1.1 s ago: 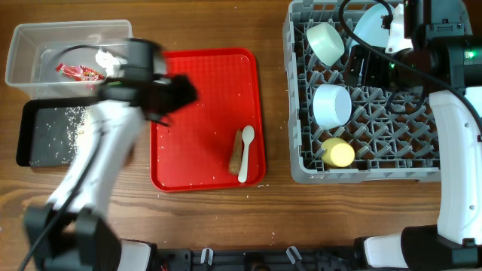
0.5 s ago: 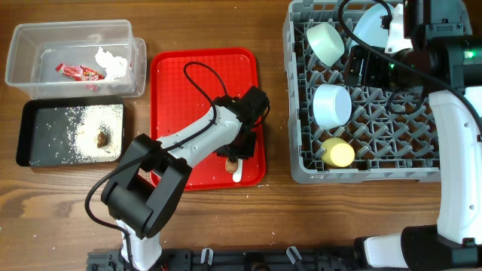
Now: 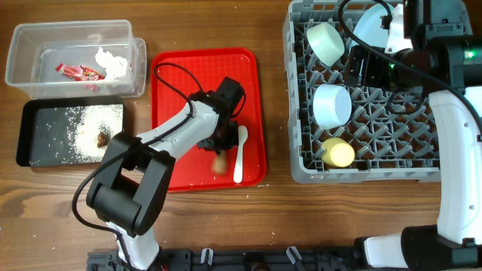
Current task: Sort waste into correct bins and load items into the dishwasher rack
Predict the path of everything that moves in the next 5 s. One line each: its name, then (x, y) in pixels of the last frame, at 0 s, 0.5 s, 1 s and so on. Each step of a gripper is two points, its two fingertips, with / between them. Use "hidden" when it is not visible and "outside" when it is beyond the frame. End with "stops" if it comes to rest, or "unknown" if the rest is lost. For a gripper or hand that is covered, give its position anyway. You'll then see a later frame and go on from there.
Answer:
brown carrot: (221, 153) (121, 127) hidden hidden hidden hidden hidden hidden hidden hidden hidden
white plastic spoon: (240, 152) (241, 153) (242, 154) (242, 154) (242, 154) (242, 154) (243, 155) (255, 166) (255, 171) (254, 171) (254, 163)
robot's left gripper: (219, 146)/(227, 146) (148, 111)/(149, 110) (65, 126)/(69, 116) (96, 110)/(112, 88) (124, 110)/(152, 82) (118, 110)/(147, 82) stops
robot's right gripper: (347, 72)/(392, 78) (346, 70)/(392, 76) (344, 68)/(389, 74) (258, 111)/(297, 101) (239, 138)/(263, 130) (231, 135)/(250, 125) (240, 142)/(257, 134) (254, 140)/(257, 139) (242, 150)/(263, 144) (244, 173)/(264, 166) (245, 171)/(249, 170)

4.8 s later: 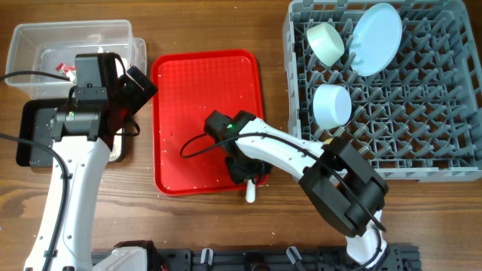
white plastic spoon: (252, 172) (258, 146) (374, 77) (377, 120) stops
robot's left gripper: (118, 110)/(146, 82) (118, 110)/(146, 82) (118, 110)/(146, 82) (118, 110)/(146, 82) (118, 110)/(146, 82) (118, 110)/(146, 82) (118, 110)/(146, 82) (118, 110)/(146, 82) (119, 136)/(155, 129) (123, 145)/(159, 141) (123, 145)/(159, 141)
robot's right gripper: (245, 179)/(258, 174) (258, 150)/(259, 150) (371, 77)/(372, 77) (375, 93)/(386, 112) (402, 102)/(452, 123) (373, 92)/(414, 105) (346, 137)/(380, 142) stops

